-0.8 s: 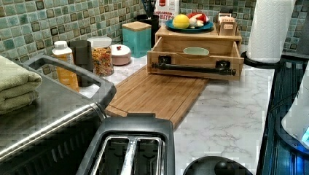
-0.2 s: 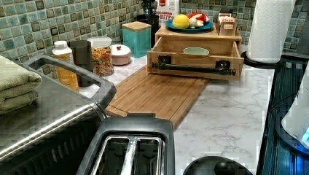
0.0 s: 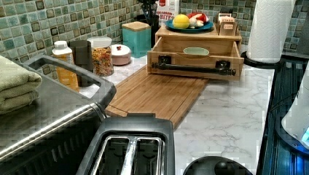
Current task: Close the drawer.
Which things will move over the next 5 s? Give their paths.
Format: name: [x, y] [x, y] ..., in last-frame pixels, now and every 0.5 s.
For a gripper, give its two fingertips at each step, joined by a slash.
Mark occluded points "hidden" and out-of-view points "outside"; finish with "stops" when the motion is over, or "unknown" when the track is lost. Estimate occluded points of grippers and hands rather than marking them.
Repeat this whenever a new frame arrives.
wooden drawer with black handle: [195, 59] [195, 59] [195, 59] [195, 59] [195, 59] [195, 59] [195, 59] [195, 58] [196, 57] [196, 54] [196, 50]
black robot gripper: [150, 25]/[152, 23] [153, 34]/[154, 33] [153, 45]/[154, 43] [156, 59]/[157, 57] [168, 70]/[170, 68] [181, 81]/[182, 79] [189, 87]/[190, 84] [193, 84]/[194, 82] [197, 82]/[198, 79] [193, 80]/[193, 77] [190, 72]/[191, 70]

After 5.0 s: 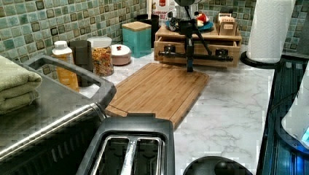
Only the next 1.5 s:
black robot gripper: [190, 72]/[191, 70] [190, 65]/[191, 63] [190, 61]/[191, 59] [189, 61]/[190, 59]

